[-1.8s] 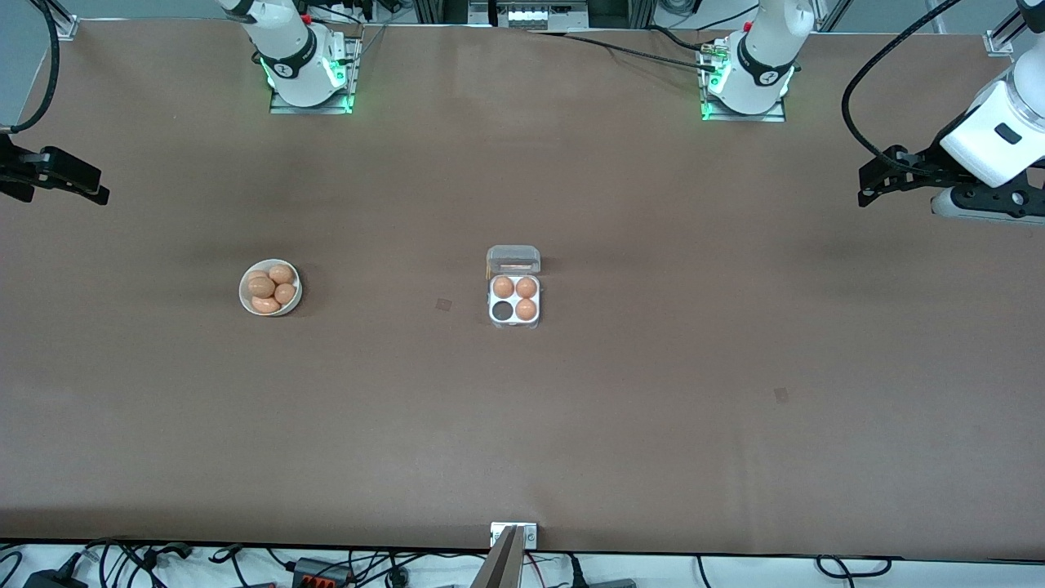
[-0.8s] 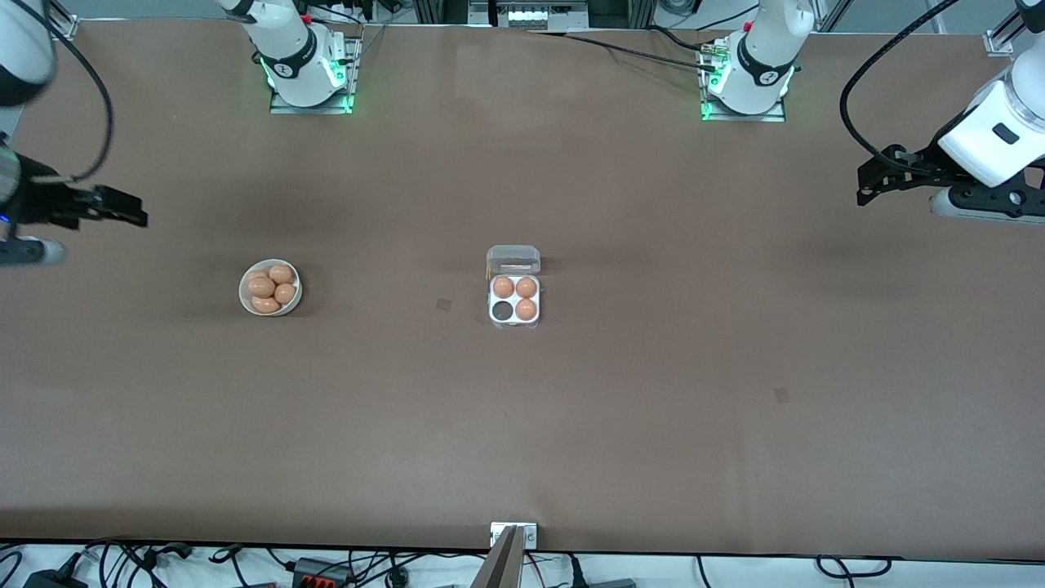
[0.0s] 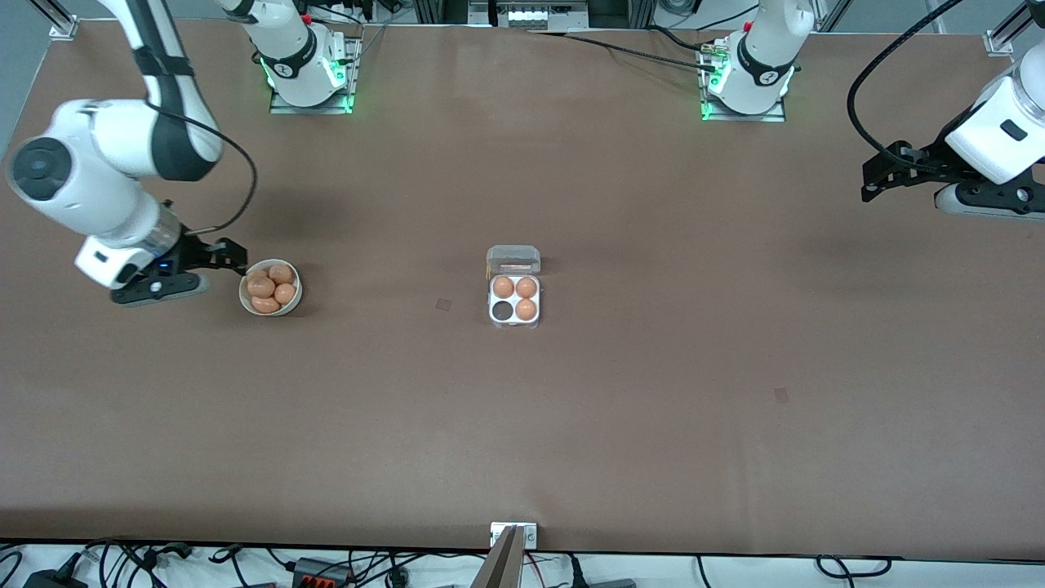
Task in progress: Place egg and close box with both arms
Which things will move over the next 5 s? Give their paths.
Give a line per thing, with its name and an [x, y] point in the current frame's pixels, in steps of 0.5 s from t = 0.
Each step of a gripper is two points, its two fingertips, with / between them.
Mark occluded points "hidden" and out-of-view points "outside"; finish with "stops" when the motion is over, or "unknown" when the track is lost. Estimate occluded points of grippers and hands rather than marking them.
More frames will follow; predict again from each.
brown egg: [261, 286] [261, 286] [261, 286] [260, 290] [260, 294] [258, 296] [268, 305] [315, 307] [361, 303] [393, 305] [433, 311]
robot's right gripper: [191, 282]/[240, 272] [219, 291]/[265, 282] [229, 291]/[273, 282] [236, 291]/[269, 284] [243, 290]/[264, 286] [243, 291]/[264, 287] [246, 306]/[269, 298] [296, 314]/[318, 299] [346, 310]/[364, 289] [373, 319]/[386, 294] [411, 328]/[418, 304]

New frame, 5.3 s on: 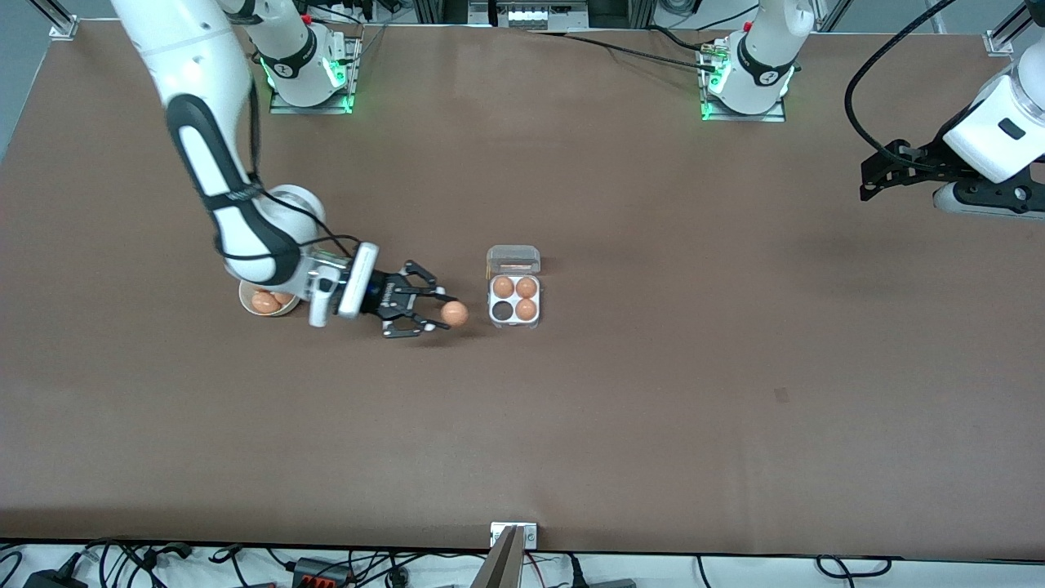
brown egg: [454, 314] [490, 309] [499, 310] stops
robot's left gripper: [864, 195]/[932, 201] [866, 195]/[933, 201] [867, 195]/[935, 201] [868, 195]/[935, 201] [867, 194]/[935, 201] [867, 194]/[935, 200] [862, 183]/[928, 190] [850, 189]/[912, 198] [835, 174]/[855, 178] [722, 170]/[723, 171] [606, 192]/[606, 193]
robot's right gripper: [449, 325]/[456, 303] [488, 321]/[494, 300] [496, 320]/[502, 301] [496, 320]/[502, 300] [500, 317]/[506, 297] [489, 331]/[502, 291] [481, 340]/[497, 298] [443, 336]/[467, 291] [368, 325]/[396, 277] [267, 289]/[302, 242] [170, 232]/[227, 217]

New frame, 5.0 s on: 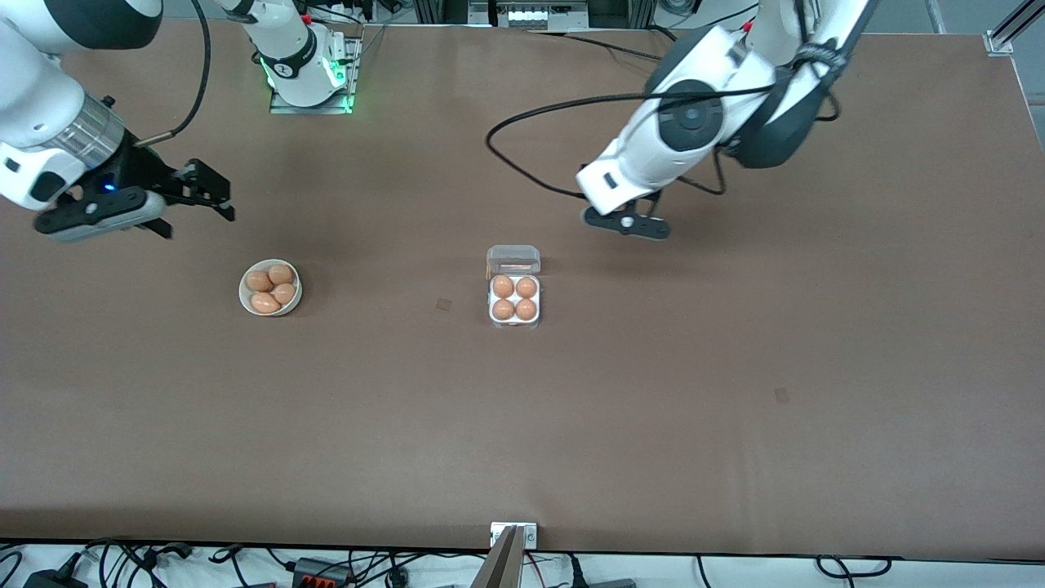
clear plastic egg box lid: [513, 258] [513, 260] [513, 261] [514, 293] stops
robot's left gripper: [606, 192]/[607, 193] [547, 206]/[548, 206] [528, 239]/[528, 239] [516, 268]/[516, 268] [553, 263]/[554, 263] [654, 230]/[661, 233] [736, 225]/[785, 245] [820, 214]/[887, 231] [867, 206]/[936, 212] [856, 198]/[922, 204] [857, 190]/[924, 197]
robot's right gripper: [170, 233]/[228, 217] [46, 192]/[105, 204] [66, 202]/[127, 211] [82, 206]/[147, 211] [81, 206]/[146, 212] [81, 206]/[146, 212] [81, 209]/[146, 215] stops

